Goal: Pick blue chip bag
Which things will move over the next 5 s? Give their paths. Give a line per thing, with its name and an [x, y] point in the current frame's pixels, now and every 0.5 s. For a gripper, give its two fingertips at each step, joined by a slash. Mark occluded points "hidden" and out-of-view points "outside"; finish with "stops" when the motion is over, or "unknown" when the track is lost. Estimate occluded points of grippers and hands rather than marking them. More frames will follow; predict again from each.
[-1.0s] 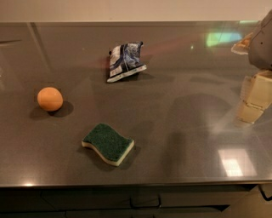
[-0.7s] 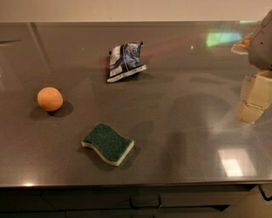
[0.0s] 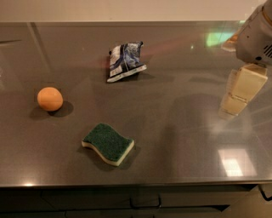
robot gripper: [224, 117]/[222, 47] [199, 106]/[205, 44] [175, 95]/[189, 42] [158, 85]/[177, 40] [147, 77]/[167, 37] [137, 71]/[156, 35] [129, 69]/[147, 34] [120, 72]/[139, 38] [114, 77]/[133, 42] [114, 80]/[130, 46] [116, 77]/[126, 55]

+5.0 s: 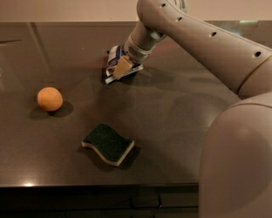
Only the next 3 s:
blue chip bag: [123, 62] [125, 60] [130, 57] [130, 51] [129, 43] [127, 35] [125, 28]
robot gripper: [116, 77]/[126, 55] [122, 72]/[127, 60] [129, 67]/[132, 60] [132, 62]/[134, 55] [133, 54]/[135, 48] [133, 48]/[135, 42] [133, 42]/[136, 35]

